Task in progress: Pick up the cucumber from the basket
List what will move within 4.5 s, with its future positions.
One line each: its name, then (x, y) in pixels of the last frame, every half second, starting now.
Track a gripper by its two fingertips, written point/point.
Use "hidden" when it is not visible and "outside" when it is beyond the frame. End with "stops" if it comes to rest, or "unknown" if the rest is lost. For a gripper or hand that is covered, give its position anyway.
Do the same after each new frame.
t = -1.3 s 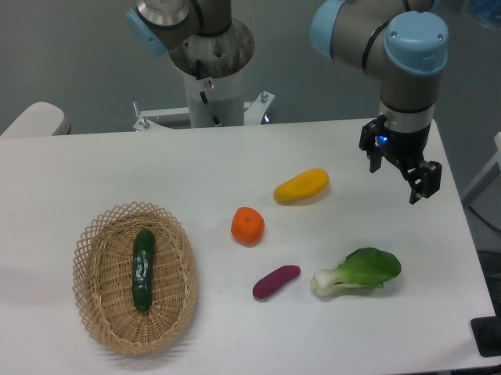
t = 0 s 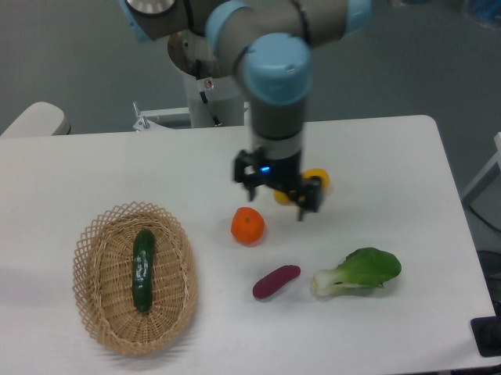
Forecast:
dark green cucumber: (142, 270) (142, 270) (142, 270) (142, 270) (143, 271) (142, 273) (142, 293) (237, 266) (332, 238) (371, 223)
gripper: (303, 216)/(257, 198) (214, 229)/(168, 221) (170, 256)/(126, 250) (160, 266)/(119, 259) (158, 268)/(128, 263) (149, 268)/(136, 266) (147, 286)/(133, 283) (241, 266)/(226, 262) (350, 232)/(335, 227) (384, 220)/(370, 214)

